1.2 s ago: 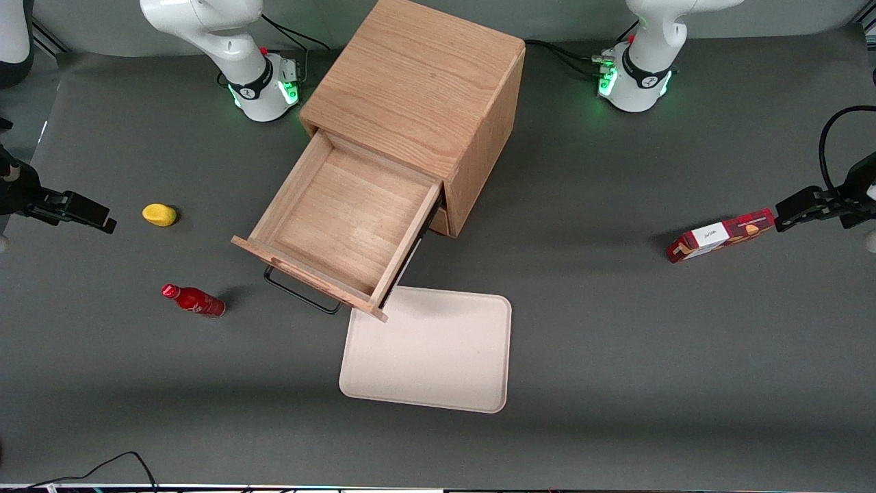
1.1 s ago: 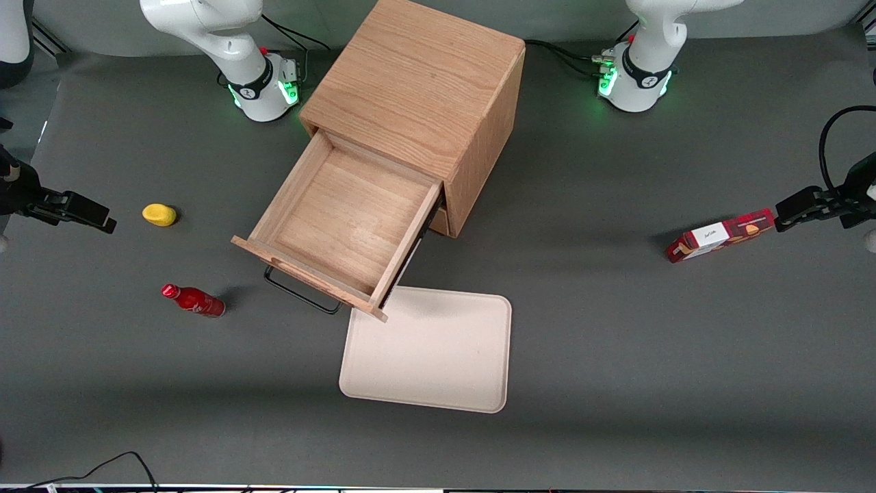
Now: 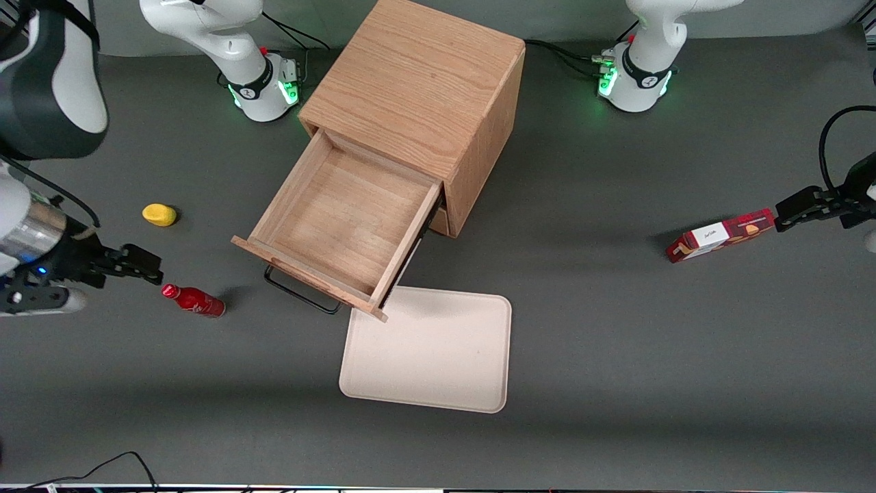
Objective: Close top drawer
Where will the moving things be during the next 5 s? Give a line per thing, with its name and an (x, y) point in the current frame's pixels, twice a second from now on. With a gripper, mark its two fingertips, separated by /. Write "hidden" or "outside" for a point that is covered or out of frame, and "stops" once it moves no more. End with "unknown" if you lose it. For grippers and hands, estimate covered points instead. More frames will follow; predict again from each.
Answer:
wooden top drawer: (345, 222) (345, 222) (345, 222) (345, 222) (345, 222) (345, 222) (347, 219) (354, 208) (361, 198) (370, 184) (380, 168)
gripper: (106, 283)/(159, 280) (163, 322)/(208, 299) (240, 334)/(269, 302) (262, 329)/(285, 296) (263, 327)/(285, 293) (277, 323)/(298, 289) (288, 319)/(307, 285) (302, 309)/(321, 276) (314, 295)/(334, 262) (320, 280)/(340, 247) (334, 263)/(355, 230)

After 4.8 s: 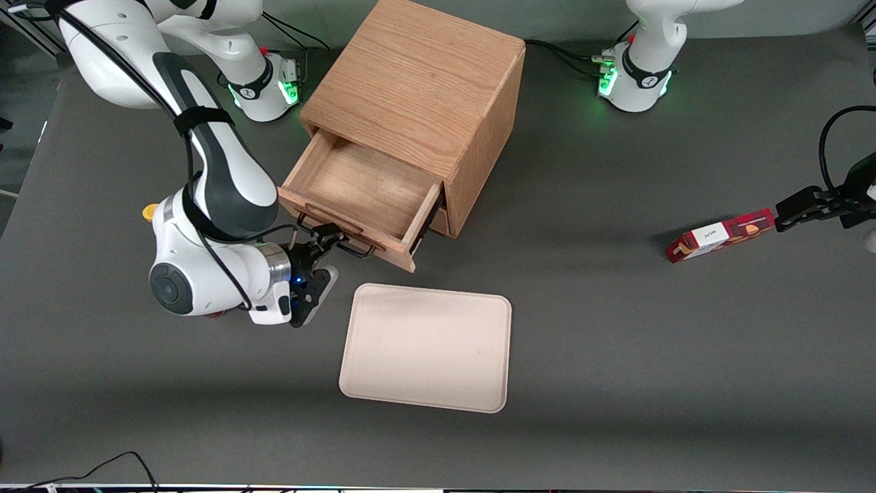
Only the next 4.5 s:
wooden top drawer: (375, 177) (385, 160) (392, 149) (398, 138) (407, 125) stops
gripper: (326, 271)/(346, 238) (342, 255)/(363, 222) (345, 242)/(367, 210) (348, 228)/(370, 195) (354, 213)/(377, 181) (358, 207)/(382, 175) (359, 206)/(383, 175) (358, 208)/(383, 176) (340, 219)/(367, 186) (257, 239)/(296, 213)

